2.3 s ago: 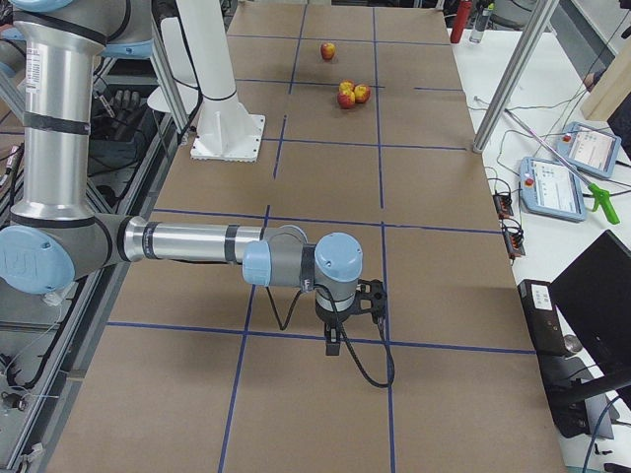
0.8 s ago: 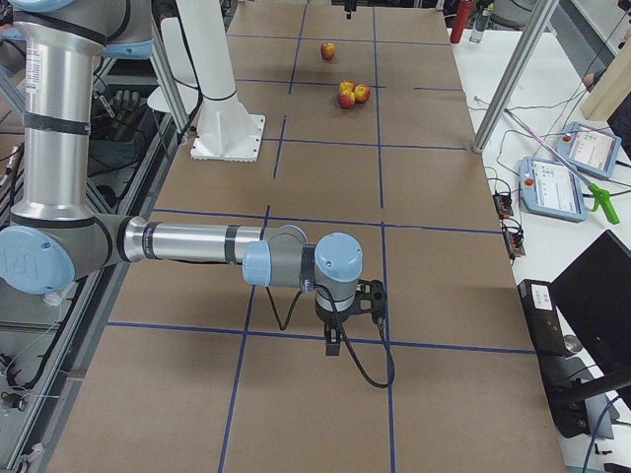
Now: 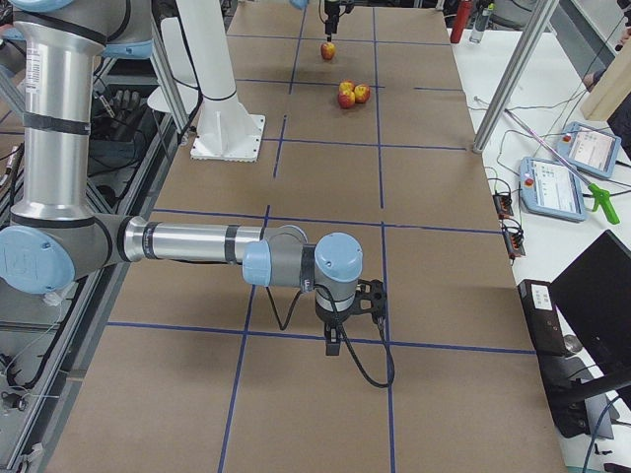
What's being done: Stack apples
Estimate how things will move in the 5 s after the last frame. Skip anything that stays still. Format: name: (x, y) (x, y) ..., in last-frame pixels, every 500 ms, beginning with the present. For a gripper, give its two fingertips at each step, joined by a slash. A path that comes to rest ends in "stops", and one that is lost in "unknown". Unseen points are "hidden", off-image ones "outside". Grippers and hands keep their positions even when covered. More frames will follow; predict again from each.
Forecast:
red-yellow apple: (327, 50) (327, 50) (327, 50) (328, 51) (328, 51) (332, 54) (338, 57) (343, 66) (347, 77) stops
right gripper: (328, 42)/(332, 34) (326, 47)/(332, 40) (324, 52)/(332, 45) (324, 54)/(332, 47) (324, 56)/(331, 49) (330, 58)/(334, 51) (337, 60)/(338, 52) (345, 68)/(342, 61) (351, 79)/(345, 72) (353, 81)/(346, 74) (355, 83)/(347, 76)

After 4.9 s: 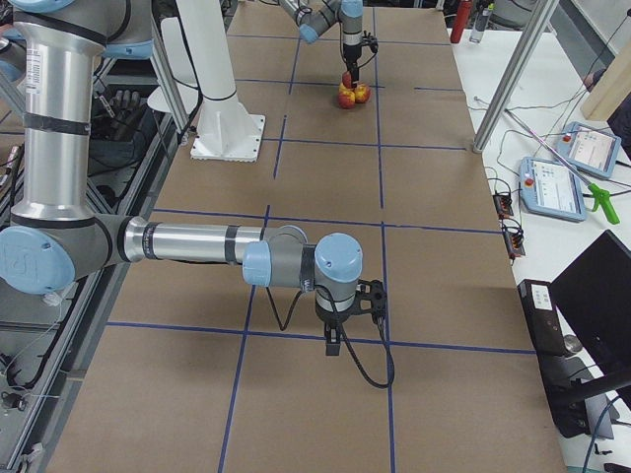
right gripper: (355, 83)/(347, 76) (355, 84)/(347, 77) (356, 85)/(348, 77) (356, 85)/(348, 77) (356, 83)/(348, 74) (361, 59)/(356, 51) (365, 43)/(361, 36) outside outside outside outside

